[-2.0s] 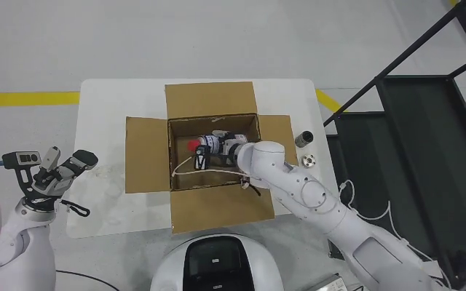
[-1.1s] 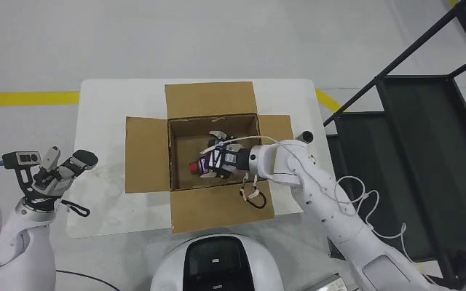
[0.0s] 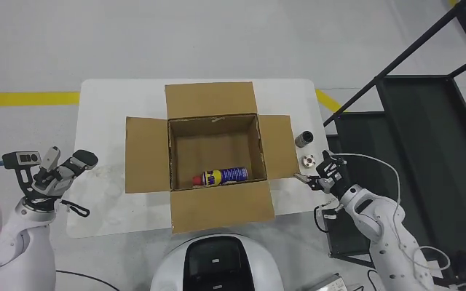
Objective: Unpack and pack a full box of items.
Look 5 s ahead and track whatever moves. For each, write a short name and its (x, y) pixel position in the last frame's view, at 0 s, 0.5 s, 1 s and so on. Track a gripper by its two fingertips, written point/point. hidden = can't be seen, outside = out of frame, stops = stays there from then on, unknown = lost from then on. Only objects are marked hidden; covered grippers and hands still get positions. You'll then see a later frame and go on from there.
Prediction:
round metal flange: (309, 161) (309, 161) (309, 161) (309, 161) (309, 161) (309, 160) (309, 159) (295, 153) (273, 143) (257, 137) (248, 136)
robot's right gripper: (292, 177)/(322, 151) (301, 173)/(333, 152) (292, 179)/(319, 158) (294, 171)/(319, 156) (296, 166)/(317, 156) (297, 164)/(314, 157) (299, 160)/(309, 156) (310, 154)/(321, 149) (275, 148)/(286, 136) (251, 146)/(260, 133) (241, 147)/(248, 133)

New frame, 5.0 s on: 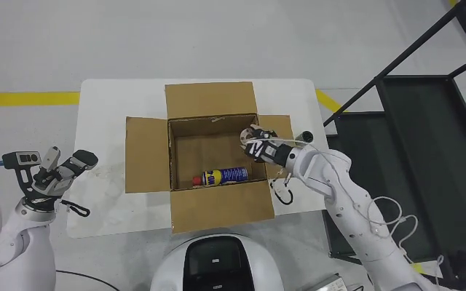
round metal flange: (248, 136) hidden hidden hidden (218, 159) stops
robot's right gripper: (241, 147)/(248, 133) (215, 159)/(216, 145) (217, 161)/(217, 148) (213, 167)/(214, 128) (260, 167)/(282, 127) (278, 166)/(304, 132) (297, 151)/(326, 127) (298, 143)/(324, 131) (291, 145)/(316, 135) (292, 140)/(310, 133) (298, 134)/(307, 131)

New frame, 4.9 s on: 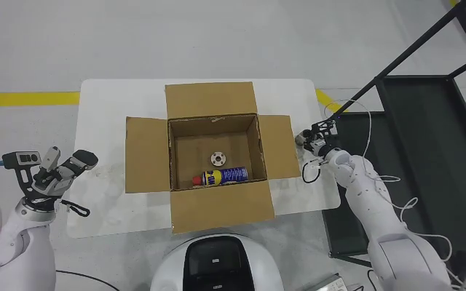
hollow metal cylinder: (304, 137) (317, 125) (285, 126) (247, 139) (229, 141) (209, 142) hidden hidden hidden (210, 148) (210, 148)
robot's right gripper: (297, 135)/(305, 132) (309, 125)/(319, 120) (269, 134)/(278, 122) (241, 146)/(248, 133) (218, 151)/(222, 138) (199, 156)/(200, 144) (201, 156)/(203, 145) (202, 165)/(207, 133) (200, 170)/(201, 129) (229, 190)/(236, 145) (238, 185)/(247, 143)

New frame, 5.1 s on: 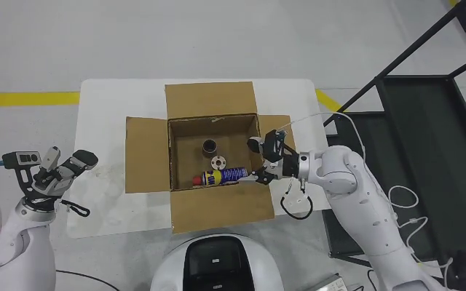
robot's left gripper: (93, 150)/(53, 150) (118, 151)/(102, 145) (153, 140)/(124, 131) (190, 148)/(186, 138) (185, 151)/(182, 142) (179, 148)/(177, 140) (173, 147)/(176, 143) (169, 146)/(174, 146) (132, 114)/(117, 108) (134, 97)/(129, 84) (133, 95)/(129, 80)
robot's right gripper: (238, 185)/(247, 143) (256, 179)/(257, 149) (340, 135)/(321, 130) (325, 125)/(313, 133) (299, 133)/(290, 144) (307, 133)/(280, 144) (254, 162)/(248, 165) (255, 164)/(247, 161) (289, 172)/(278, 174) (287, 176)/(278, 179) (284, 175)/(277, 181)

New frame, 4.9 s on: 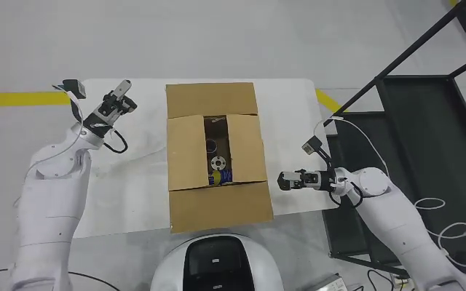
robot's left gripper: (133, 97)/(128, 83) (144, 89)/(149, 70) (159, 89)/(163, 66) (166, 90)/(162, 66) (169, 94)/(164, 70) (176, 96)/(166, 72) (183, 120)/(176, 103) (180, 131)/(176, 120) (178, 136)/(176, 129) (166, 136)/(153, 129) (166, 136)/(153, 129)
robot's right gripper: (285, 175)/(277, 180) (277, 192)/(274, 202) (268, 208)/(264, 215) (278, 200)/(261, 212) (283, 187)/(257, 198) (281, 181)/(255, 192) (277, 162)/(256, 171) (258, 141)/(251, 151) (246, 135)/(247, 147) (241, 133)/(246, 146) (241, 133)/(246, 147)

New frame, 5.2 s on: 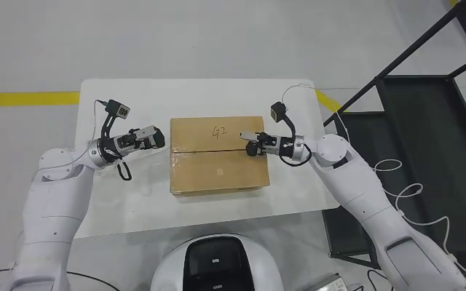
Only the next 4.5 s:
robot's left gripper: (166, 136)/(153, 129) (166, 136)/(153, 129) (153, 146)/(139, 138) (138, 166)/(119, 155) (138, 167)/(119, 156) (138, 167)/(119, 156) (138, 167)/(119, 156) (138, 167)/(119, 156) (142, 170)/(123, 157) (150, 169)/(131, 158)
robot's right gripper: (241, 133)/(246, 147) (241, 133)/(246, 147) (238, 138)/(243, 151) (240, 135)/(245, 148) (240, 135)/(245, 148) (250, 134)/(256, 149) stops

